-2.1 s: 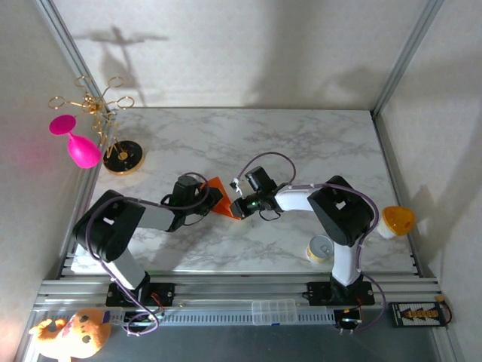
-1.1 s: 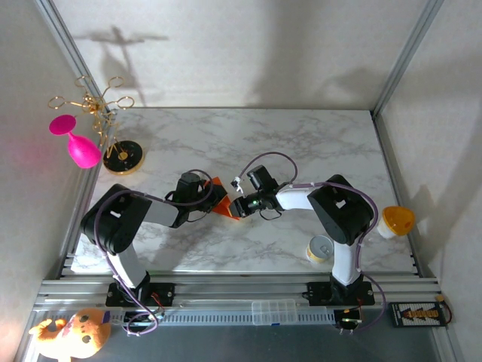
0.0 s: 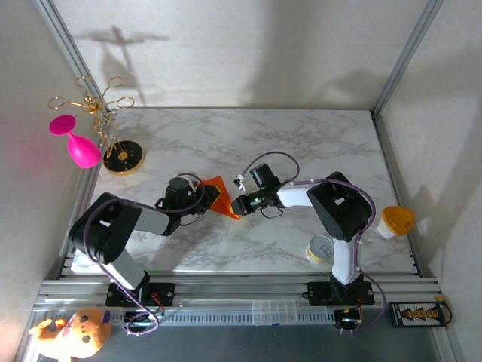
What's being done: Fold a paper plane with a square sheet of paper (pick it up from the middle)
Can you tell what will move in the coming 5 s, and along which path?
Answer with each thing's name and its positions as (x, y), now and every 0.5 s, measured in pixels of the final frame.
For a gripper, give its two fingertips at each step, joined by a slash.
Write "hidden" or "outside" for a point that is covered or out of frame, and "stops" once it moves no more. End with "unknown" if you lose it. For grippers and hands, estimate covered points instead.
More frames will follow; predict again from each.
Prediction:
robot's left gripper: (219, 194)/(220, 192) (225, 193)/(226, 192) (226, 194)/(226, 193) (226, 195)/(227, 194) (226, 196)/(227, 195) (226, 197)/(227, 195) (229, 197)/(230, 196) (227, 188)/(229, 186) (222, 198)/(224, 195) (218, 201)/(220, 198) (223, 190)/(225, 188)

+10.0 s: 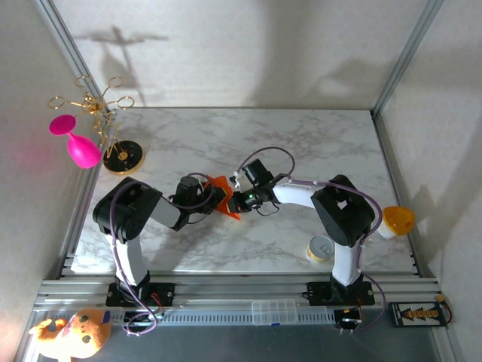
robot's left gripper: (226, 195)/(226, 195) (226, 195)/(226, 195) (226, 195)/(226, 195) (228, 190)/(229, 189) (229, 199)/(229, 199) (229, 200)/(229, 200) (229, 199)/(229, 199) (221, 192)/(222, 191) (217, 187)/(217, 187) (219, 180)/(221, 179) (224, 195)/(225, 194)

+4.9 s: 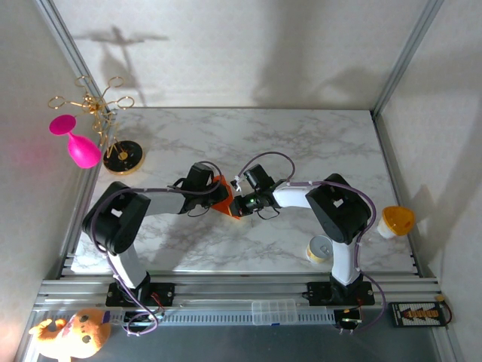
robot's right gripper: (231, 214)/(232, 214) (231, 213)/(231, 213) (236, 191)/(237, 191) (228, 207)/(228, 207) (230, 211)/(230, 211) (239, 217)/(239, 217) (234, 204)/(234, 204) (234, 208)/(234, 208) (234, 208)/(234, 208) (233, 205)/(233, 205) (232, 211)/(233, 211)

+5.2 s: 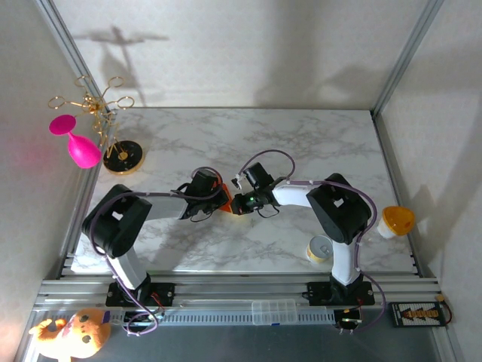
orange folded paper plane: (215, 192) (215, 192) (215, 192) (215, 192) (215, 192) (215, 192) (195, 183) (202, 186) (227, 207) stops
robot's left gripper: (225, 198)/(226, 198) (225, 199)/(226, 199) (210, 190)/(211, 190) (192, 181)/(193, 181) (209, 176)/(210, 176) (210, 186)/(210, 185) (188, 176)/(189, 175) (195, 179)/(195, 178) (223, 196)/(224, 196) (220, 194)/(221, 194) (206, 182)/(207, 181)

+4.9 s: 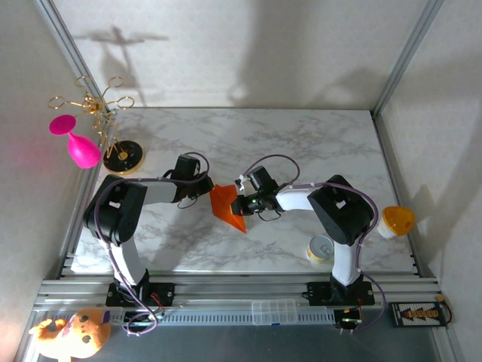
orange folded paper plane: (227, 207) (227, 207) (227, 207) (226, 205) (227, 206) (227, 206) (224, 199) (221, 192) (218, 186) (213, 179) (208, 173)
robot's left gripper: (209, 185)/(210, 185) (220, 180)/(221, 180) (221, 190)/(222, 190) (203, 177)/(204, 177) (202, 186)/(209, 180) (213, 196)/(219, 187) (215, 199)/(221, 190) (215, 197)/(223, 185) (219, 188)/(224, 180) (223, 182)/(224, 181) (221, 180)/(221, 180)
robot's right gripper: (233, 213)/(233, 213) (233, 213)/(233, 213) (233, 213)/(233, 213) (232, 212)/(232, 212) (237, 190)/(242, 191) (239, 200)/(243, 201) (236, 203)/(238, 203) (229, 189)/(229, 190) (227, 182)/(227, 182) (228, 180)/(228, 180) (238, 172)/(242, 175)

